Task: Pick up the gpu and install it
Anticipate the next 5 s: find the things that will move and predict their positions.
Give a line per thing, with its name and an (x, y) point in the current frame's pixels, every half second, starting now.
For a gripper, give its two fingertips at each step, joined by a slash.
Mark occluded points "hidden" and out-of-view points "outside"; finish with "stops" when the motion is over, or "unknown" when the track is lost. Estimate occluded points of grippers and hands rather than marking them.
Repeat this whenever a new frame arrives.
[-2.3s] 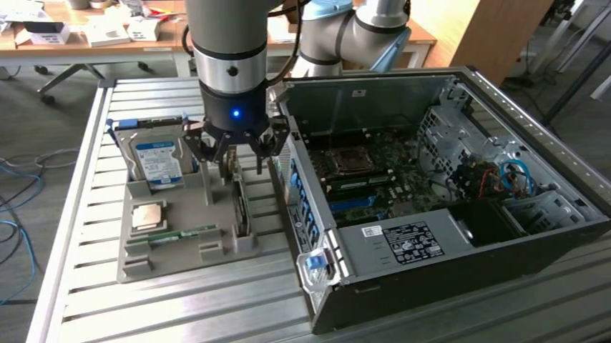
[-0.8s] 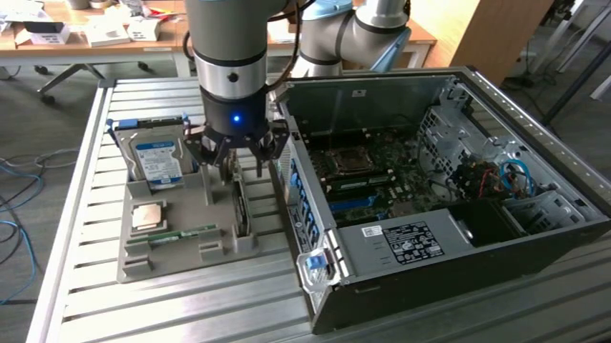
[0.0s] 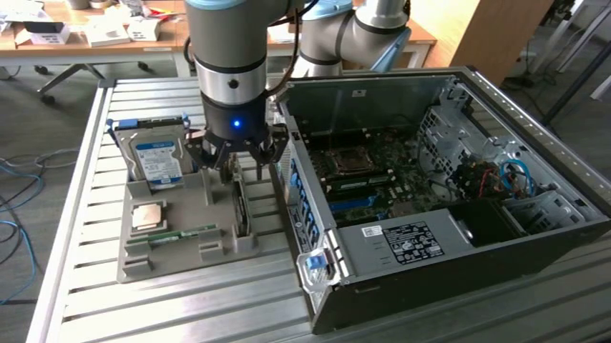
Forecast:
gripper: (259, 177)/(227, 181) (257, 179)/(225, 182) (257, 180)/(224, 183) (256, 181)/(223, 185) (256, 183)/(224, 187) (256, 186)/(224, 190) (256, 188)/(224, 192) (256, 189)/(225, 193) (256, 192)/(225, 196) stops

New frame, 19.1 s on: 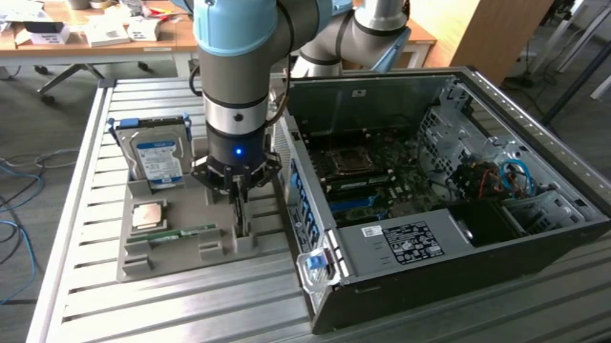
black graphics card: (238, 201) (238, 201) (238, 201) (238, 201) (238, 200) (237, 197) (236, 190) (236, 182) (235, 173) (235, 165) (235, 156)
gripper: (245, 200)/(235, 201) (245, 200)/(235, 201) (245, 200)/(235, 201) (245, 200)/(235, 201) (245, 200)/(235, 201) (245, 195)/(235, 196) (244, 188)/(234, 189) (244, 180)/(233, 181) (243, 172)/(232, 173) (242, 164)/(231, 165) (242, 156)/(230, 157)

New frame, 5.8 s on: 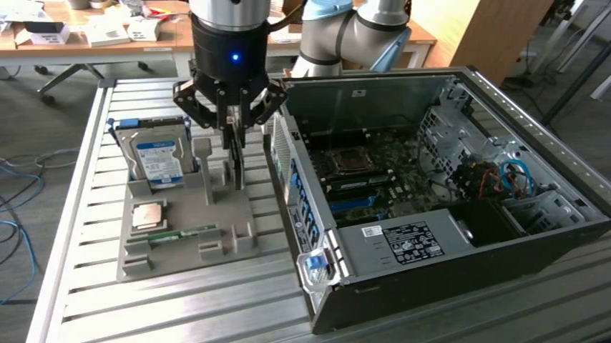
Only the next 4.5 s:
black graphics card: (234, 147) (234, 141) (234, 137) (234, 131) (233, 125) (233, 121) (233, 117) (233, 117) (233, 114) (232, 110)
gripper: (241, 146)/(229, 147) (240, 140)/(228, 141) (240, 135)/(227, 136) (239, 129)/(227, 130) (239, 123)/(226, 125) (238, 118)/(225, 119) (238, 115)/(225, 116) (238, 115)/(225, 116) (238, 111)/(224, 112) (237, 106)/(224, 107)

